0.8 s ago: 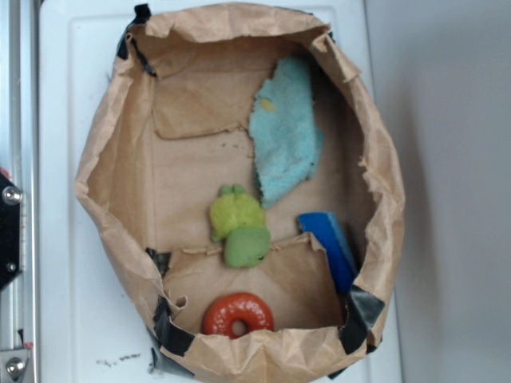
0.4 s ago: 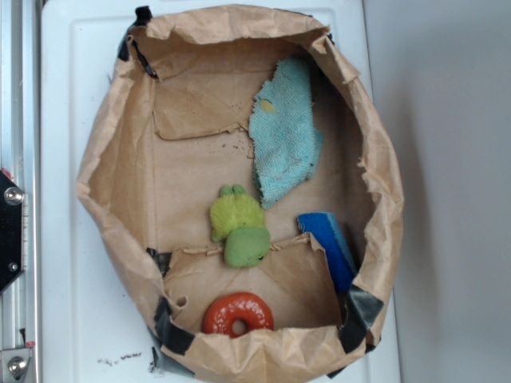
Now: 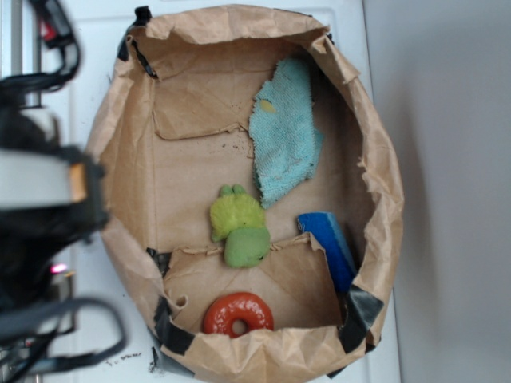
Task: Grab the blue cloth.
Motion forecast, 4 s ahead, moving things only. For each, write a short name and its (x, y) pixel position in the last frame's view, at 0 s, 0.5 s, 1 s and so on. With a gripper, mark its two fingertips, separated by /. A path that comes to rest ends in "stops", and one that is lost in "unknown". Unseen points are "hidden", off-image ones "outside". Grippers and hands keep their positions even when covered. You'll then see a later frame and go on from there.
light blue cloth: (284, 131) (284, 131) (284, 131) (284, 132) (285, 135) (284, 140) (281, 143) (286, 150) (270, 158)
black robot gripper: (65, 297)/(53, 144) (174, 236)/(165, 108) (253, 192)/(249, 84) (282, 189)/(276, 85) (299, 195)/(289, 91) (293, 186)/(284, 108) (282, 170)/(277, 129) (284, 170)/(280, 139) (265, 172)/(259, 138)

